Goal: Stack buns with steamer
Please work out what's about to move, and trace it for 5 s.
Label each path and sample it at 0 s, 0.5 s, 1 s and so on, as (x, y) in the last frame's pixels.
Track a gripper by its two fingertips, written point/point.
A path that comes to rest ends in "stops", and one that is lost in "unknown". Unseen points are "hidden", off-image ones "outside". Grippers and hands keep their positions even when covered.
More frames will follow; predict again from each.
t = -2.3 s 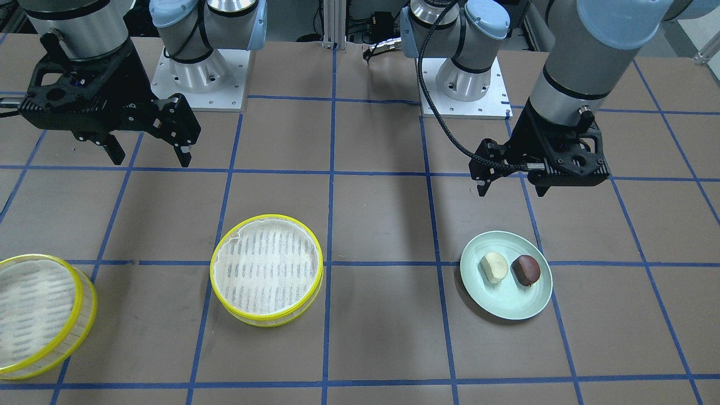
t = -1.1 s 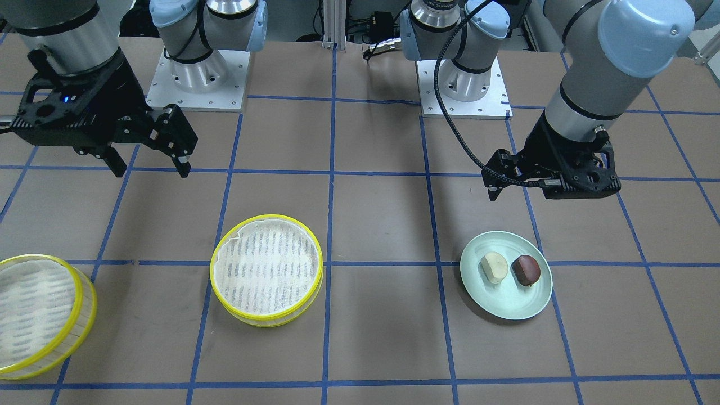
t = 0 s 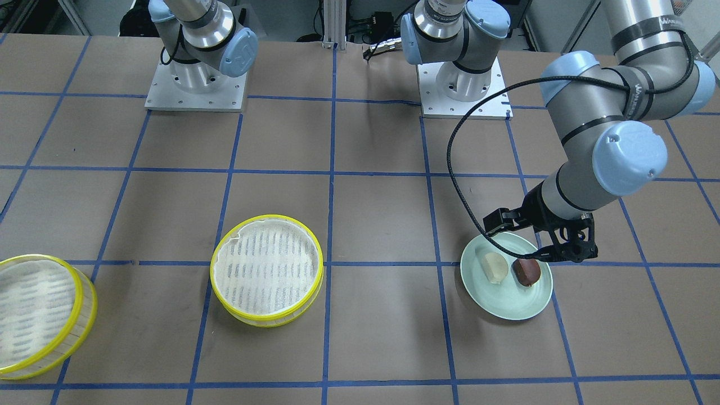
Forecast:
white bun: (494, 267) (494, 268) (493, 270) (493, 271) (484, 275) (426, 271) (353, 264) (312, 264) (305, 268) stops
yellow-rimmed steamer tray: (31, 316) (31, 316) (31, 316) (31, 316) (28, 310) (30, 306) (34, 304) (40, 303) (45, 303) (50, 302) (80, 298)
robot's left gripper: (531, 228)/(489, 232) (516, 243)/(480, 252) (506, 254)/(471, 263) (493, 262)/(477, 266) (487, 271)/(482, 273) (411, 260)/(408, 262) (333, 249)/(330, 250) (304, 262)/(300, 263) (311, 260)/(281, 265) (308, 251)/(269, 259) (353, 255)/(311, 258)
robot's right gripper: outside outside outside outside outside outside outside outside outside outside (9, 290)/(3, 290)

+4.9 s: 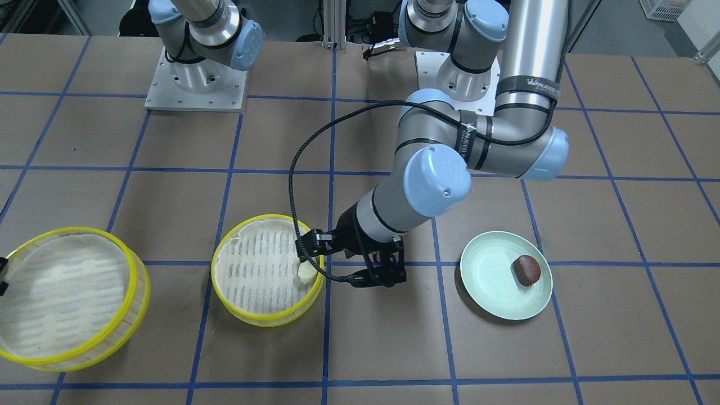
brown bun: (526, 270) hidden hidden hidden hidden (526, 270) (521, 273) (514, 276) (467, 271) (392, 263) (323, 257)
yellow-rimmed steamer tray: (71, 299) (162, 283) (230, 271) (243, 267) (255, 262) (262, 259) stops
robot's left gripper: (344, 254)/(302, 258) (455, 262)/(410, 260) (514, 256)/(473, 259) (536, 252)/(499, 260) (541, 262)/(505, 270) (539, 264)/(503, 271) (527, 267)/(509, 271) (513, 273)/(506, 275) (468, 269)/(463, 271) (388, 262)/(384, 264) (316, 246)/(311, 247)
robot's right gripper: outside (115, 271)/(110, 270) (179, 252)/(175, 251) (201, 244)/(197, 243) (209, 247)/(205, 246) (211, 245)/(207, 244) (212, 244)/(208, 243) (222, 245)/(196, 238) (205, 237)/(156, 227) (158, 192)/(100, 184) (152, 135)/(87, 131)

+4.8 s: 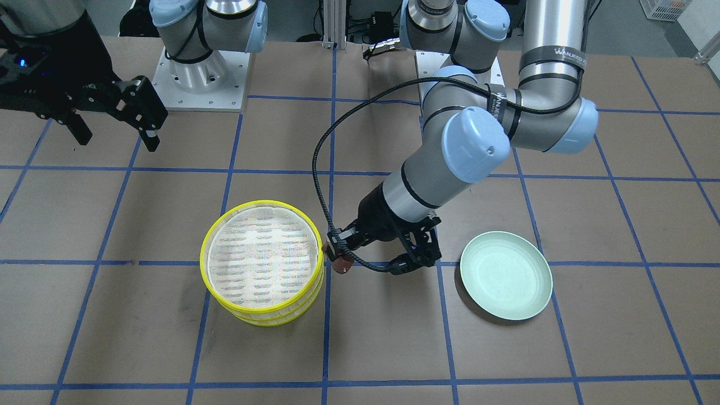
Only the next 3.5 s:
brown bun: (341, 258) (296, 255) (250, 253) (236, 253) (232, 254) stops
robot's left gripper: (337, 255)/(332, 257) (306, 235)/(292, 239) (311, 224)/(272, 235) (325, 230)/(283, 237) (415, 245)/(366, 242) (503, 227)/(451, 224) (535, 185)/(480, 183) (539, 164)/(483, 163)
robot's right gripper: (154, 149)/(91, 143) (154, 131)/(89, 127) stops

